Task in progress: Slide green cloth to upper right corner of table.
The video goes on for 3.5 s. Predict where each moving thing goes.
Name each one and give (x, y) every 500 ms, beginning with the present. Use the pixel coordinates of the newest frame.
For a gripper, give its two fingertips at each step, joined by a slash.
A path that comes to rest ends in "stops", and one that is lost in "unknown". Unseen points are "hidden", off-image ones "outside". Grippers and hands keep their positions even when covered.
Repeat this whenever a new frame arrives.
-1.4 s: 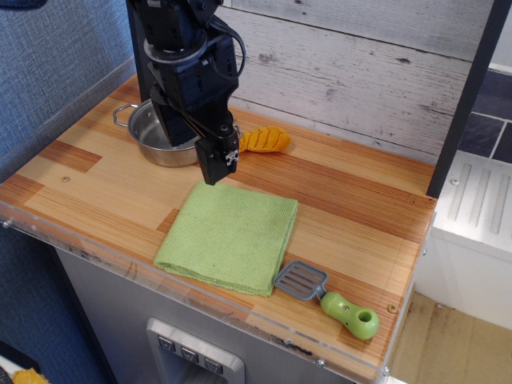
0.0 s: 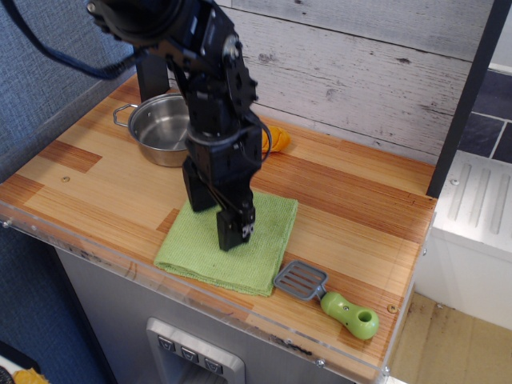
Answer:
green cloth: (229, 238) (230, 232) (241, 219) (275, 202) (317, 192) (358, 181) (366, 188) (366, 193)
black robot gripper: (200, 209)/(229, 248) (200, 210)/(229, 248) (211, 202)/(239, 237) (245, 186)/(275, 220) (286, 176)/(318, 209) (327, 165)/(360, 197) (337, 164)/(373, 197) (342, 144)/(382, 175)

